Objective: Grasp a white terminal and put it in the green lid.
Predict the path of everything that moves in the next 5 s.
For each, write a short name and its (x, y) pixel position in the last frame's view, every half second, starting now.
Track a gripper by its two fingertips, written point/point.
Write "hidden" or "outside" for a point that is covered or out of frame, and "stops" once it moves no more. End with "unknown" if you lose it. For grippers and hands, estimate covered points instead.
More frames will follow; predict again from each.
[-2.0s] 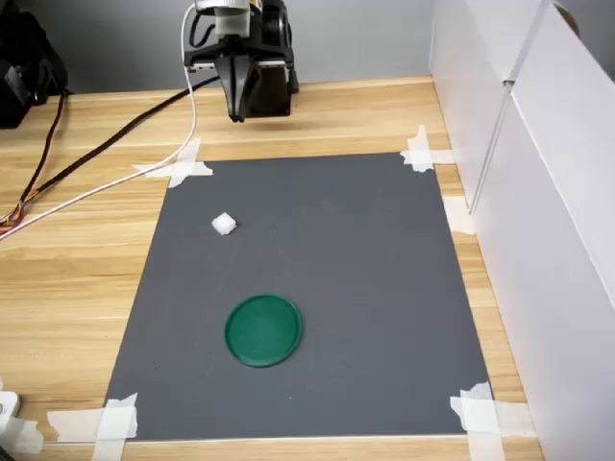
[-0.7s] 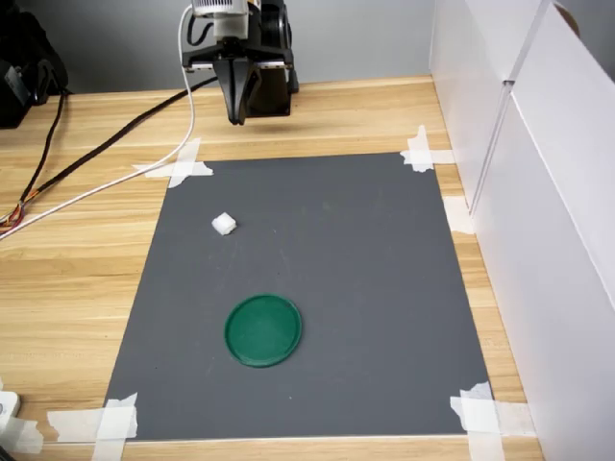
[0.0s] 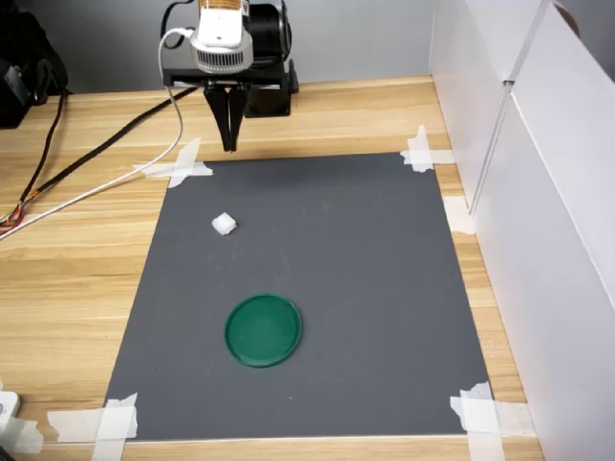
white terminal block: (224, 224) (224, 224) (224, 224) (224, 224) (224, 224) (224, 224) (224, 224) (225, 223) (225, 219) (219, 224) (210, 245)
gripper: (231, 152)/(231, 152) (230, 174)/(230, 174) (231, 169)/(231, 169) (219, 185)/(191, 202) (232, 184)/(192, 216) (238, 196)/(206, 224) (241, 203)/(214, 228) (233, 216)/(216, 230) (233, 215)/(215, 229) (233, 203)/(214, 217) (217, 225)/(188, 240)

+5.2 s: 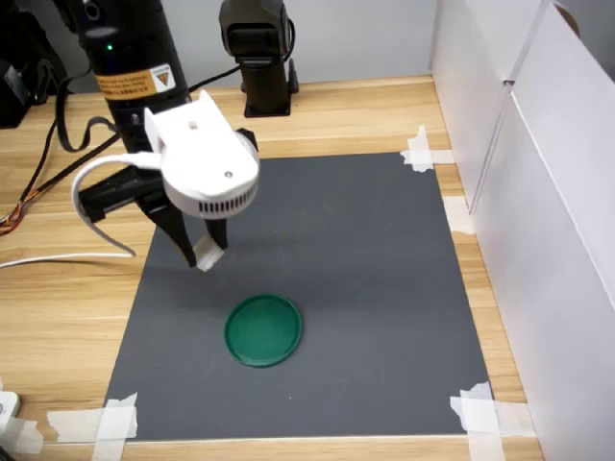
white terminal block: (207, 254) (234, 284) (244, 299) (247, 304) hidden hidden (281, 289) stops
gripper: (222, 246)/(193, 262) (247, 272)/(221, 290) (253, 285)/(229, 304) (257, 289)/(232, 311) (261, 286)/(228, 314) (263, 277)/(232, 303) (248, 251)/(248, 252) (260, 235)/(250, 245) (316, 222)/(280, 264) (307, 240)/(268, 277) (299, 258)/(255, 292)

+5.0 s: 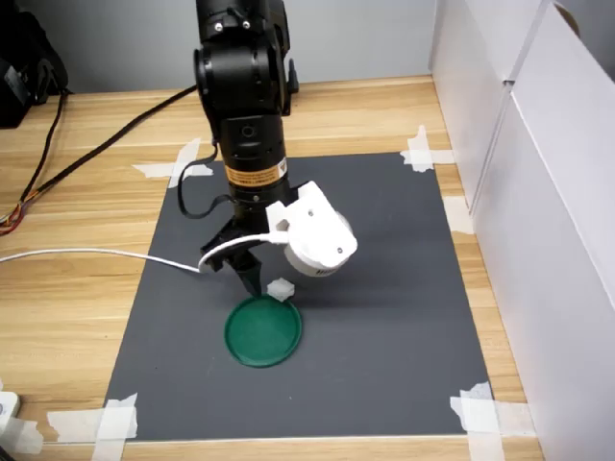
white terminal block: (281, 289) (281, 289) (282, 289) (284, 284) (279, 276) (271, 299) (263, 319) (260, 323) stops
gripper: (299, 258)/(255, 292) (298, 260)/(259, 298) (299, 266)/(266, 299) (291, 274)/(274, 289) (290, 256)/(268, 273) (271, 296)/(251, 313) (268, 303)/(249, 320) (275, 297)/(236, 333) (223, 286)/(193, 298) (185, 205)/(185, 205) (231, 127)/(231, 127)

